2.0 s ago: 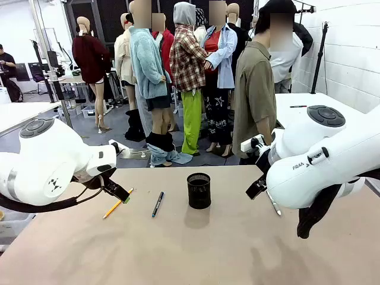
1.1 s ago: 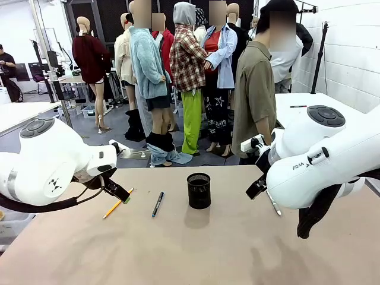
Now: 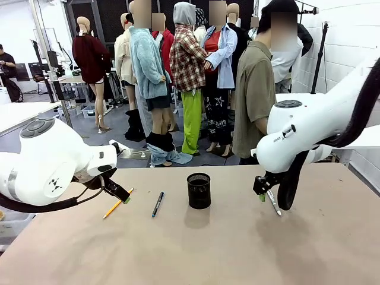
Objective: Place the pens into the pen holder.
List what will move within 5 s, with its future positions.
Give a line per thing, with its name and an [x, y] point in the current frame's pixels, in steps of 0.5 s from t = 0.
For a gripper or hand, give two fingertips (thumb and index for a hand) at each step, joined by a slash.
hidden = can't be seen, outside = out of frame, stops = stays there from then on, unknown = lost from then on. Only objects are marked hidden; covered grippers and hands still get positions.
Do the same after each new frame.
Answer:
white and gray pen: [274, 202] [274, 202] [273, 203] [268, 200] [259, 191] [230, 164] [210, 155] [201, 166] [195, 163] [195, 165] [196, 170]
robot's right gripper: [284, 193]/[261, 200] [280, 197]/[258, 203] [276, 201]/[262, 204] [270, 204]/[267, 205] [261, 196]/[258, 197] [227, 163]/[226, 164] [216, 161]/[216, 163] [200, 167]/[200, 169] [193, 162]/[193, 164] [193, 164]/[193, 166] [194, 165]/[194, 167]

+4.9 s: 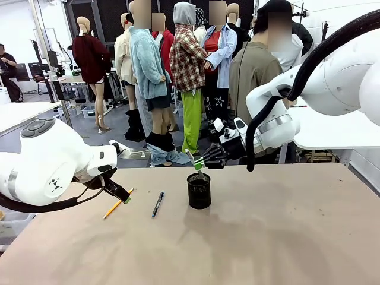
white and gray pen: [196, 166] [197, 185] [197, 188] stops
short orange pencil: hidden hidden hidden [287, 97] [287, 96] [286, 96] [282, 97] [263, 103] [243, 109] [243, 119] [240, 125]
black and red pen: [298, 106] [298, 106] hidden [286, 96] [286, 96] [285, 97] [281, 98] [261, 104] [242, 110] [242, 121] [243, 128]
hand on the left: [295, 102]/[295, 106] [298, 104]/[302, 105] outside [292, 94]/[294, 97] [285, 101]/[287, 105] [278, 110]/[277, 114] [266, 120]/[263, 125] [237, 134]/[234, 139] [208, 148]/[205, 154] [200, 159]/[197, 165] [193, 166]/[191, 172]
hand on the right: outside outside outside [286, 93]/[289, 96] [287, 94]/[289, 97] [287, 94]/[290, 97] [283, 96]/[285, 99] [260, 101]/[263, 104] [237, 107]/[240, 110] [239, 118]/[240, 122] [235, 125]/[239, 131]
robot's left gripper: [127, 201]/[110, 190] [127, 201]/[110, 190] [127, 201]/[110, 190] [127, 201]/[110, 190] [127, 201]/[110, 190] [127, 201]/[109, 190] [124, 203]/[107, 193] [127, 205]/[110, 197] [124, 208]/[106, 201] [128, 208]/[113, 203] [123, 208]/[117, 206]
robot's right gripper: [194, 165]/[194, 167] [199, 160]/[199, 168] [244, 154]/[238, 162] [296, 164]/[283, 169] [346, 176]/[324, 176] [335, 171]/[314, 170] stops

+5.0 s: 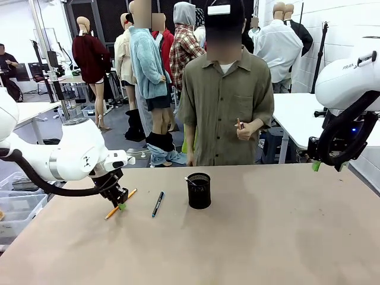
long yellow pencil: [121, 204] [123, 206] [125, 208] [125, 208] [123, 207] [123, 207] [121, 208] [122, 208] [122, 209] [123, 203] [111, 205]
short orange pencil: [240, 125] [235, 132] [230, 133] [231, 138] [234, 143] [236, 138] [233, 129] [227, 125] [211, 138] [202, 150] [200, 172]
black and red pen: [243, 128] [236, 133] [233, 137] [232, 140] [235, 143] [236, 140] [232, 133] [226, 132] [209, 145] [201, 158] [199, 177]
hand on the left: [193, 166]/[191, 172] [183, 170]/[180, 176] outside outside outside outside outside outside outside outside outside
hand on the right: [235, 125]/[239, 131] [232, 130]/[231, 135] [229, 132]/[228, 137] [228, 136]/[227, 140] [229, 141]/[231, 145] [229, 138]/[233, 141] [225, 130]/[228, 134] [219, 121]/[222, 126] [202, 134]/[205, 140] [192, 147]/[196, 153] [187, 158]/[192, 163]
robot's left gripper: [123, 208]/[117, 206] [122, 209]/[120, 209] [121, 211]/[120, 211] [120, 210]/[120, 210] [123, 213]/[117, 210] [122, 213]/[116, 210] [119, 216]/[114, 213] [116, 215]/[114, 214] [116, 215]/[114, 214] [118, 209]/[117, 208] [104, 212]/[102, 211]

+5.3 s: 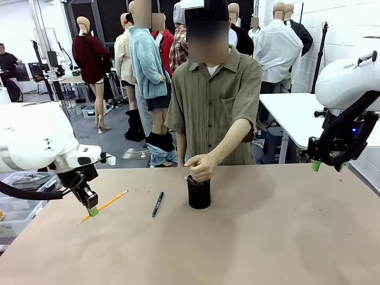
long yellow pencil: [102, 208] [106, 199] [111, 191] [116, 182] [128, 171] [140, 161] [153, 156] [171, 154] [186, 152] [198, 151] [199, 159]
robot's left gripper: [94, 215]/[93, 214] [88, 214]/[88, 213] [92, 207]/[92, 206] [108, 193]/[108, 192] [129, 177]/[129, 176] [145, 168]/[146, 167] [150, 171]/[151, 169] [170, 165]/[171, 163] [194, 170]/[195, 169] [198, 162]/[199, 161] [199, 168]/[200, 167]

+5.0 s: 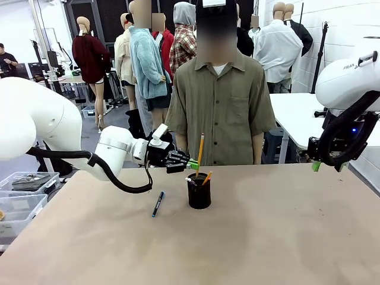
long yellow pencil: [199, 159] [207, 179] stops
robot's left gripper: [199, 168]/[200, 167] [199, 171]/[202, 166] [189, 162]/[192, 154] [161, 158]/[157, 150] [145, 176]/[135, 171] [151, 183]/[138, 181] [155, 196]/[142, 193] [161, 202]/[148, 196] [164, 207]/[151, 201] [160, 206]/[152, 202] [157, 205]/[155, 204]

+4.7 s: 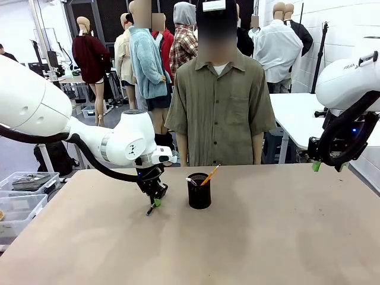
black and blue pen: [156, 204] [157, 202] [167, 177] [177, 152] [184, 150] [188, 156] [195, 158] [199, 167] [201, 182] [202, 185] [202, 185]
robot's left gripper: [158, 205]/[154, 203] [159, 203]/[157, 203] [166, 173]/[164, 172] [183, 141]/[182, 140] [184, 155]/[184, 154] [190, 160]/[190, 158] [197, 161]/[198, 159] [201, 166]/[202, 164] [199, 166]/[202, 161] [182, 154]/[181, 147] [144, 160]/[133, 155]

